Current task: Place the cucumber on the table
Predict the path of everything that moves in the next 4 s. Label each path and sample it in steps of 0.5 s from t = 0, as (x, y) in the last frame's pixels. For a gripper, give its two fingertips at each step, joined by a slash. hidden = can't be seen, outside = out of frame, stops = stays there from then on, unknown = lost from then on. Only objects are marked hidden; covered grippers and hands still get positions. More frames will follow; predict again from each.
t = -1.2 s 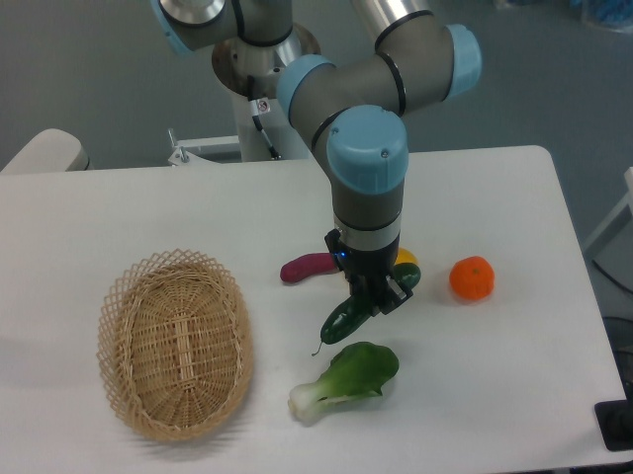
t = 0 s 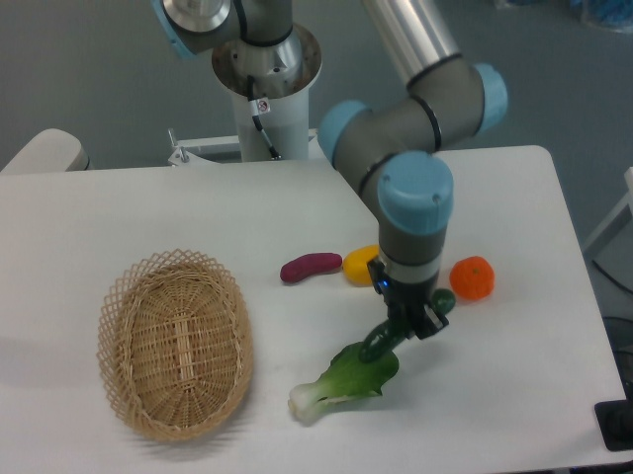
dark green cucumber: (407, 325) (431, 344) (441, 335) (438, 331) (434, 331) stops
gripper: (408, 333)/(394, 318) (433, 353)/(422, 337) (446, 341)/(438, 324) (438, 341)/(430, 324) (445, 353)/(423, 306) (456, 351)/(426, 305) (436, 336)/(398, 293) (440, 294)/(402, 246) (471, 264)/(437, 215)

